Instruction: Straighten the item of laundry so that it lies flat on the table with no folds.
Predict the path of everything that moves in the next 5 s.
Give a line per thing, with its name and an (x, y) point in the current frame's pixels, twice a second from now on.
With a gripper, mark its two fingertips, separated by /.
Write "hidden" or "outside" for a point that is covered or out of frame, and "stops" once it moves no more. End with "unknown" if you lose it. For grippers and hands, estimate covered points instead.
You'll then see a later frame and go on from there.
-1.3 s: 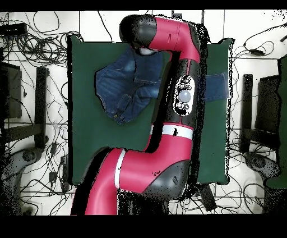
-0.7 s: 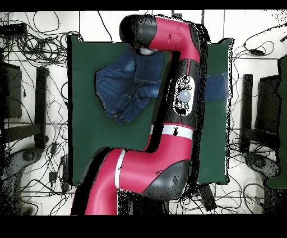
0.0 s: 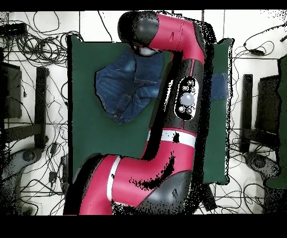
gripper: (144, 43)/(154, 41) (142, 45)/(153, 44) (143, 45)/(153, 44) (143, 45)/(153, 44) (143, 45)/(153, 44) (143, 47)/(153, 46) (144, 49)/(154, 48) (143, 55)/(152, 54) (136, 59)/(146, 58) stops

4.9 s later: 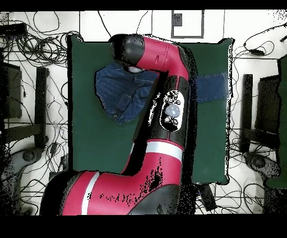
gripper: (134, 58)/(144, 57) (135, 58)/(144, 57) (135, 57)/(145, 56) (135, 51)/(145, 51) (135, 50)/(145, 49) (136, 53)/(146, 53) (137, 58)/(147, 58) (139, 61)/(148, 61) (139, 61)/(149, 61) (138, 63)/(148, 63) (138, 65)/(147, 65)

